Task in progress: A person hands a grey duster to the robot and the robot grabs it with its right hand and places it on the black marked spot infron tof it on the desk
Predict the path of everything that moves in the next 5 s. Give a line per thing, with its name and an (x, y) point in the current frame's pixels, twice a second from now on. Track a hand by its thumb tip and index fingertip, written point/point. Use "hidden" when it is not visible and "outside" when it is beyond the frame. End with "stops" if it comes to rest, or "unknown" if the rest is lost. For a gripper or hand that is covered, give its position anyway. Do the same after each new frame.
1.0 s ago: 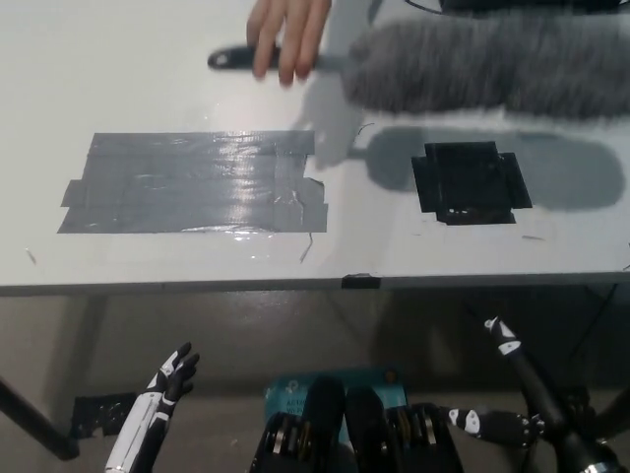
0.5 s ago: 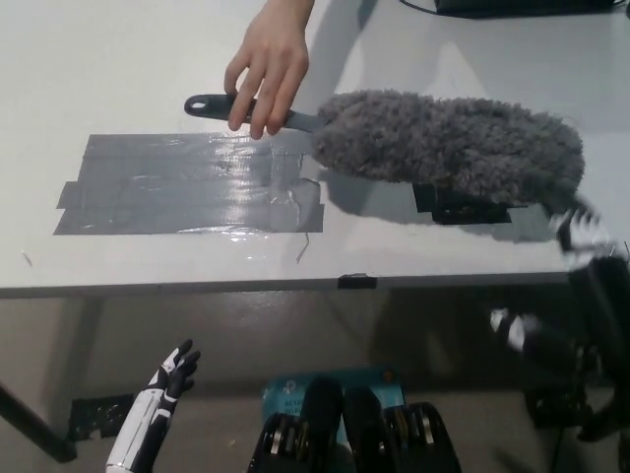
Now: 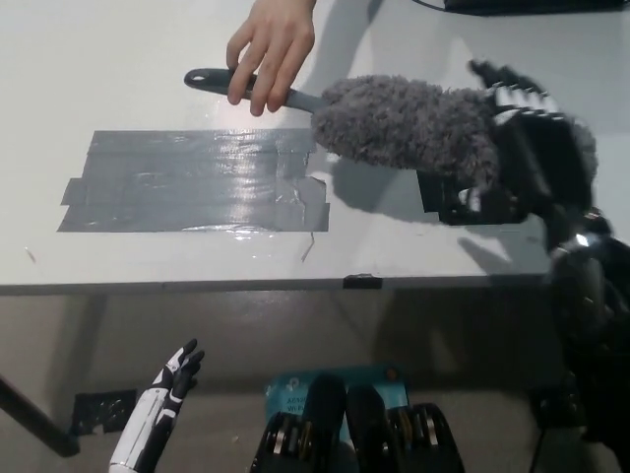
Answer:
grey fluffy duster: (421, 123) (408, 136) (416, 139) (440, 110) (465, 69) (466, 102) (462, 179) (462, 197) (466, 201) stops
left robot hand: (202, 353)/(194, 341) (203, 344)/(196, 332) (207, 343)/(199, 331) (211, 343)/(204, 331) (216, 342)/(209, 330) (217, 353)/(210, 340) (214, 381)/(208, 369) (213, 416)/(206, 384) (216, 430)/(205, 394) stops
right robot hand: (461, 197)/(471, 64) (417, 208)/(410, 91) (423, 189)/(409, 96) (453, 149)/(435, 54) (484, 111)/(456, 3) (480, 141)/(450, 40) (467, 212)/(450, 136) (476, 241)/(475, 167) (482, 248)/(489, 162) (519, 201)/(544, 85) (548, 255)/(603, 97)
human hand: (261, 79)/(274, 109) (258, 66)/(268, 100) (271, 67)/(280, 100) (282, 69)/(290, 102) outside outside outside outside outside outside outside

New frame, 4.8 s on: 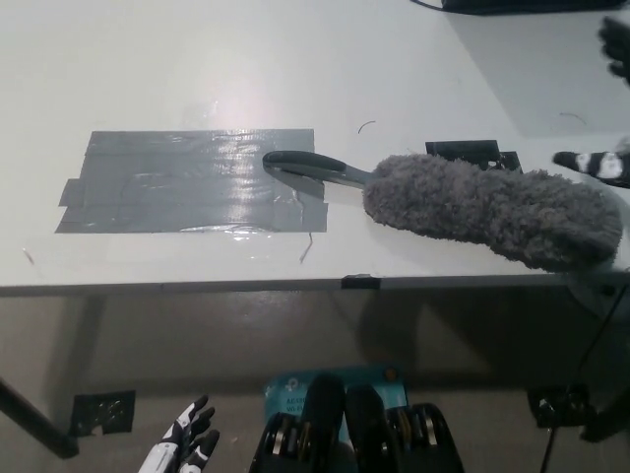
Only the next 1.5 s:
left robot hand: (217, 433)/(206, 398) (217, 426)/(207, 390) (209, 449)/(206, 409) (203, 467)/(206, 424)
right robot hand: (554, 158)/(605, 20) (539, 402)/(598, 212) (515, 439)/(540, 321) (495, 469)/(493, 408)

